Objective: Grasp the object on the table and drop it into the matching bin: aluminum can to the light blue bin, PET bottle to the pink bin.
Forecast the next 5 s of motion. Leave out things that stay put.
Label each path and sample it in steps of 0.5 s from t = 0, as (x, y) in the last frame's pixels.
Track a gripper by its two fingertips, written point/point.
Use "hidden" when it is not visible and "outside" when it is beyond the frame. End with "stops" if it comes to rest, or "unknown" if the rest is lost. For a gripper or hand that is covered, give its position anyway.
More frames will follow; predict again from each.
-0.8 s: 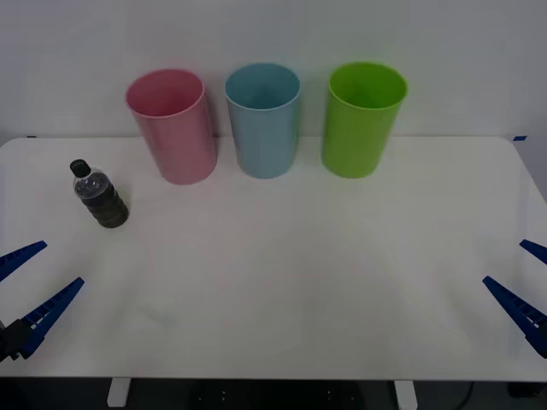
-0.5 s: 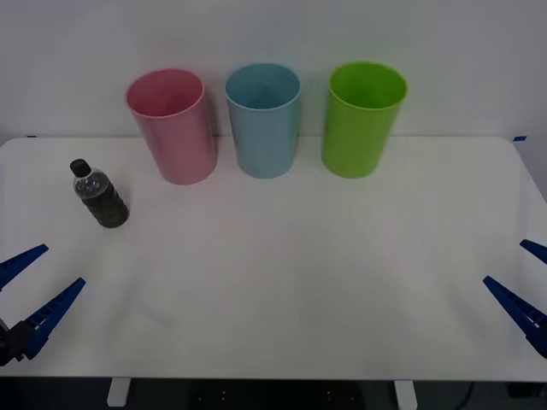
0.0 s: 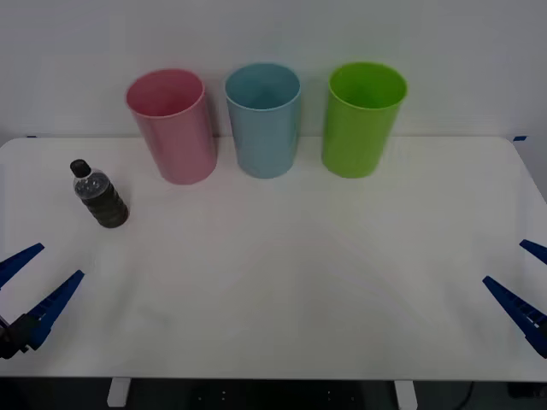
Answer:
PET bottle with black cap: (101, 196) (101, 196) (101, 196) (101, 196) (101, 196) (101, 196) (101, 196) (101, 196) (102, 196) (102, 195) (94, 180)
robot's left gripper: (76, 272)/(39, 247) (73, 262)/(29, 249) (67, 266)/(16, 261) (61, 261)/(10, 260) (84, 239)/(37, 238) (102, 221)/(57, 219) (112, 207)/(67, 205) (123, 195)/(80, 193) (124, 195)/(85, 193) (109, 194)/(101, 194) (104, 185)/(96, 184)

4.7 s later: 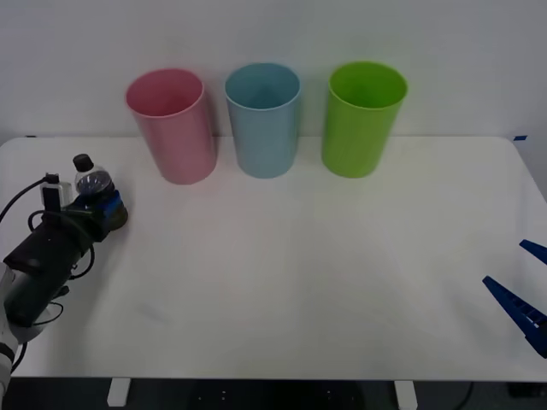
PET bottle with black cap: (101, 194) (88, 167) (75, 141) (59, 92) (77, 55) (118, 38) (144, 29) (148, 37) (177, 125) hidden hidden
robot's left gripper: (109, 193)/(101, 192) (101, 176)/(93, 175) (87, 142)/(80, 142) (71, 91)/(63, 91) (90, 53)/(82, 53) (130, 39)/(122, 39) (153, 32)/(145, 32) (160, 33)/(138, 32) (170, 37)/(127, 36) (145, 53)/(105, 55) (110, 89)/(70, 87)

